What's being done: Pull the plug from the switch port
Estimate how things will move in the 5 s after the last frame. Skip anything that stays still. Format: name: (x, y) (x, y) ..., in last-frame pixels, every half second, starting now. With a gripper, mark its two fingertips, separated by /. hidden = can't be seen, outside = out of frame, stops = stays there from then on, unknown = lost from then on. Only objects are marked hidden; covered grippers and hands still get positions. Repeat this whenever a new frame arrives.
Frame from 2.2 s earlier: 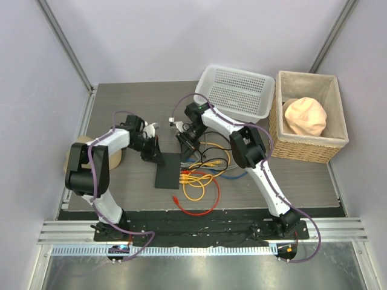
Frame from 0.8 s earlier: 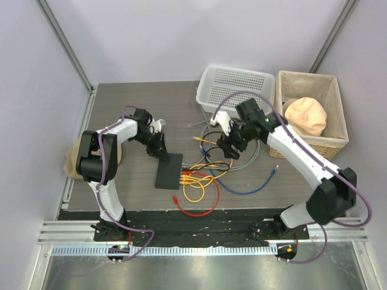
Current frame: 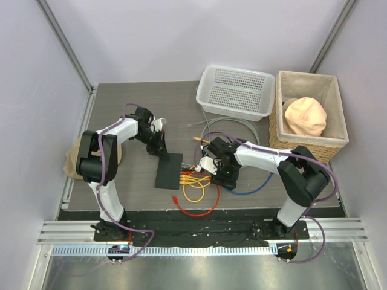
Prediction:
blue cable: (238, 180) (238, 179) (238, 176) (248, 182) stops
robot's right gripper: (230, 189)/(231, 179) (225, 187)/(227, 178) (229, 186)/(229, 185) (262, 193)/(263, 185) (205, 127)/(209, 116) (187, 150)/(190, 146) (187, 159)/(190, 157) (184, 162)/(187, 161) (181, 166)/(183, 165) stops

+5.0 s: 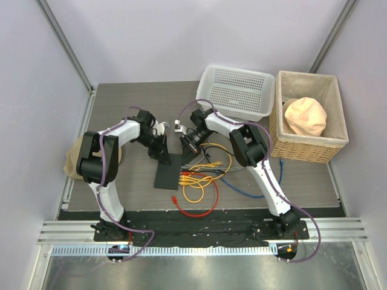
coiled grey cable: (226, 144) (226, 144) (226, 144) (228, 144) (231, 145) (233, 146) (233, 146) (237, 149) (242, 151) stops
black cable: (216, 153) (216, 153) (216, 153) (218, 153) (220, 153) (221, 153) (221, 154) (222, 154) stops
robot's left gripper: (170, 163)/(171, 163) (171, 163)/(171, 163) (171, 163)/(172, 163) (172, 163)/(172, 163) (172, 164)/(172, 164) (172, 164)/(173, 163) (172, 163)/(173, 163) (172, 163)/(173, 163) (172, 163)/(172, 163) (169, 161)/(172, 161) (162, 168)/(168, 167)
robot's right gripper: (183, 166)/(184, 166) (184, 165)/(185, 165) (185, 166)/(186, 166) (187, 166)/(188, 166) (195, 167)/(196, 167) (200, 153)/(203, 152) (226, 141)/(232, 136) (248, 163)/(251, 160) (267, 167)/(271, 163) (201, 134)/(206, 127) (189, 159)/(193, 155)

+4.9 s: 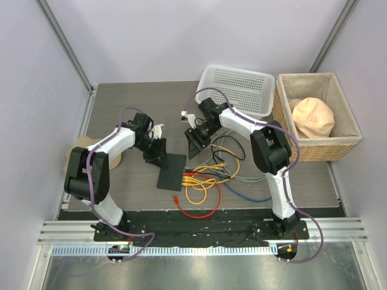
robot's left gripper: (162, 166)/(168, 165) (165, 168)/(170, 167) (166, 168)/(171, 167) (166, 168)/(172, 167) (166, 168)/(172, 167) (166, 168)/(172, 167) (167, 168)/(172, 167) (168, 169)/(173, 168) (169, 169)/(174, 168) (170, 169)/(175, 168) (167, 165)/(174, 165)
robot's right gripper: (190, 158)/(194, 154) (187, 167)/(191, 164) (184, 169)/(188, 168) (186, 169)/(188, 169) (187, 169)/(188, 169) (187, 168)/(188, 168) (188, 168)/(189, 168) (192, 166)/(193, 165) (211, 144)/(212, 143) (247, 150)/(249, 147) (213, 130)/(218, 121)

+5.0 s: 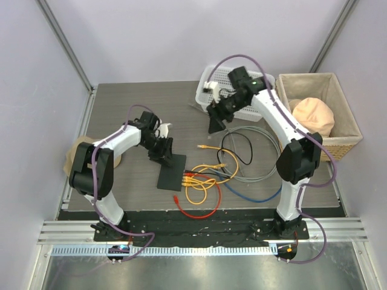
black cable: (230, 156) (230, 156) (230, 156) (230, 156) (230, 156) (230, 156) (230, 156) (230, 156) (231, 155) (232, 153) (235, 149)
robot's left gripper: (166, 164)/(173, 164) (157, 167)/(165, 168) (162, 169)/(165, 169) stops
robot's right gripper: (209, 132)/(214, 123) (191, 164)/(195, 160) (187, 169)/(192, 167) (185, 171)/(189, 171) (184, 173)/(186, 173) (184, 173)/(186, 173) (185, 173)/(186, 173) (187, 173)/(187, 173) (188, 172)/(189, 172) (190, 172)/(190, 172) (211, 127)/(211, 126)

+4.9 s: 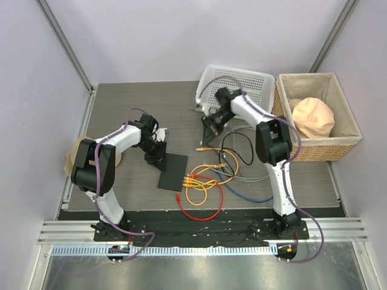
black network switch: (173, 172) (173, 172) (174, 171) (174, 171) (174, 171) (174, 171) (174, 171) (174, 171) (162, 167) stops
black cable: (233, 152) (234, 147) (231, 146) (230, 146) (230, 146) (230, 146) (230, 146) (230, 146) (227, 144) stops
red cable: (203, 197) (202, 197) (202, 196) (202, 196) (202, 196) (202, 196) (202, 196) (202, 196) (197, 190) stops
bundle of yellow cables: (207, 175) (206, 174) (206, 174) (206, 173) (206, 173) (206, 173) (206, 173) (206, 173) (194, 165) stops
robot's left gripper: (163, 169)/(166, 169) (163, 169)/(166, 169) (153, 151)/(171, 152) (130, 84)/(154, 84) (102, 30)/(124, 8) (121, 34)/(149, 17) (137, 144)/(157, 153) (136, 162)/(156, 169) (137, 160)/(157, 163) (144, 153)/(164, 152) (144, 153)/(164, 152)
robot's right gripper: (204, 143)/(204, 143) (238, 96)/(239, 96) (235, 112)/(245, 107) (226, 116)/(238, 108) (213, 129)/(225, 120) (213, 129)/(226, 119) (200, 147)/(208, 139) (190, 167)/(191, 166) (174, 150)/(177, 145) (212, 174)/(216, 166) (209, 179)/(215, 172)

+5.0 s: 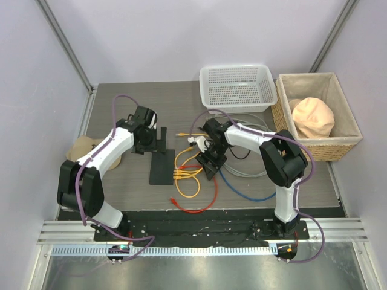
red cable: (197, 190) (210, 182) (237, 147) (240, 144) (243, 141) stops
robot's left gripper: (144, 153)/(164, 152) (142, 153)/(162, 151) (142, 153)/(162, 151) (142, 159)/(161, 158) (149, 164)/(159, 163) (152, 165)/(155, 164) stops
robot's right gripper: (209, 179)/(215, 172) (218, 171)/(219, 170) (245, 129)/(246, 127) (203, 132)/(211, 120) (183, 165)/(188, 161) (178, 169)/(183, 166) (175, 170)/(180, 169) (174, 172)/(178, 171) (175, 172)/(177, 171) (176, 172)/(177, 172) (180, 174)/(181, 174)

